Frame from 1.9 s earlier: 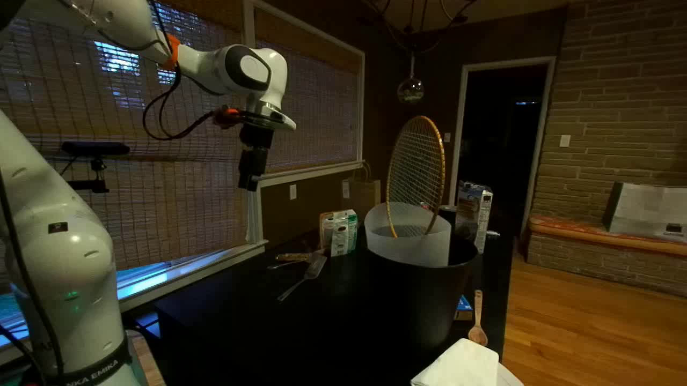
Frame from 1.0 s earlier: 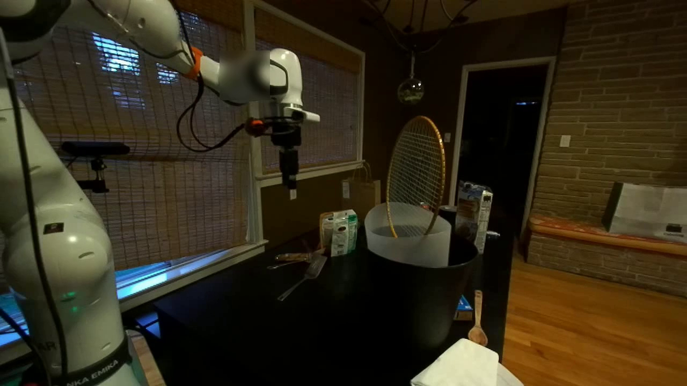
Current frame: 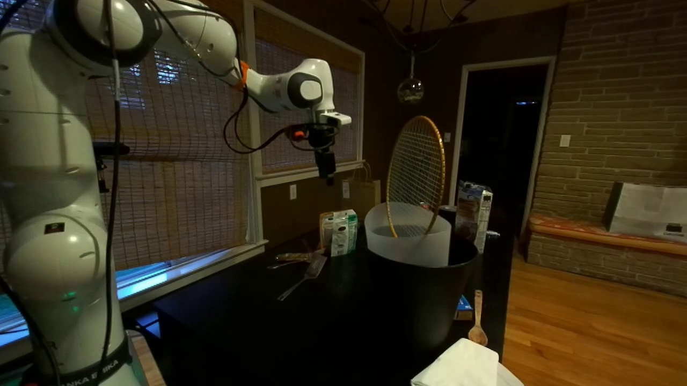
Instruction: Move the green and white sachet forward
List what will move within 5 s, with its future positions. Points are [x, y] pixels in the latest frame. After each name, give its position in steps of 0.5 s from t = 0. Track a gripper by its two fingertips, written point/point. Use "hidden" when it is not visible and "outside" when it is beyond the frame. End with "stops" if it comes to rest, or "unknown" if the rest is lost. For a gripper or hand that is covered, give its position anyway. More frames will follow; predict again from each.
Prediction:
green and white sachet: [342, 233] [342, 233] [342, 233] [342, 233] [342, 233] [342, 233] [343, 233] [343, 233] [344, 234] [347, 221] [350, 207]
gripper: [332, 185]/[325, 179] [346, 187]/[333, 181] [366, 191]/[349, 187] [367, 190]/[349, 185] [342, 205]/[327, 198] [343, 208]/[331, 203] [345, 209]/[333, 204] [346, 219]/[335, 214] [349, 220]/[344, 218] [346, 218]/[346, 218] [360, 201]/[360, 201]

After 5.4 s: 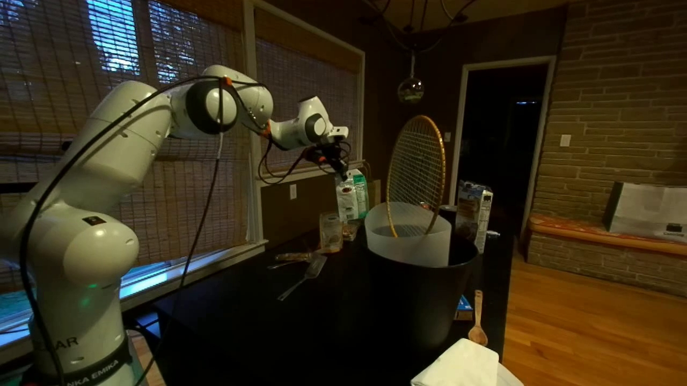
green and white sachet: [352, 195] [324, 192] [301, 190] [303, 191] [297, 192] [270, 191] [243, 199] [242, 205] [237, 225] [232, 246] [229, 260]
gripper: [346, 178]/[346, 178] [320, 164]/[320, 164] [292, 172]/[292, 172] [297, 171]/[297, 171] [292, 173]/[292, 173] [263, 166]/[263, 166] [235, 178]/[235, 178] [232, 182]/[232, 182] [230, 203]/[230, 203] [223, 225]/[224, 225] [220, 237]/[220, 237]

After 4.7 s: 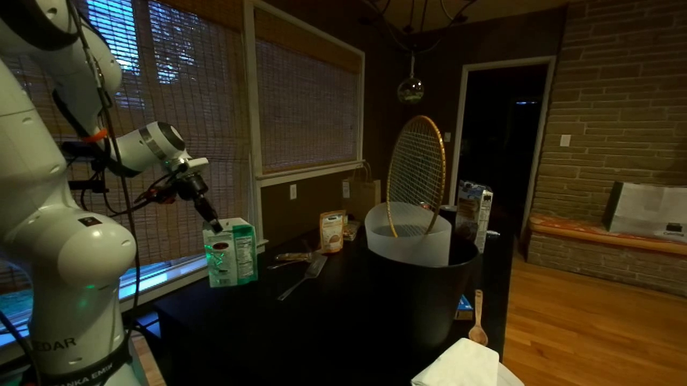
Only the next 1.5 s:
green and white sachet: [231, 252] [228, 264] [228, 271] [228, 274]
gripper: [222, 229]/[222, 229] [219, 240]/[219, 240] [218, 248]/[218, 248] [217, 253]/[223, 251]

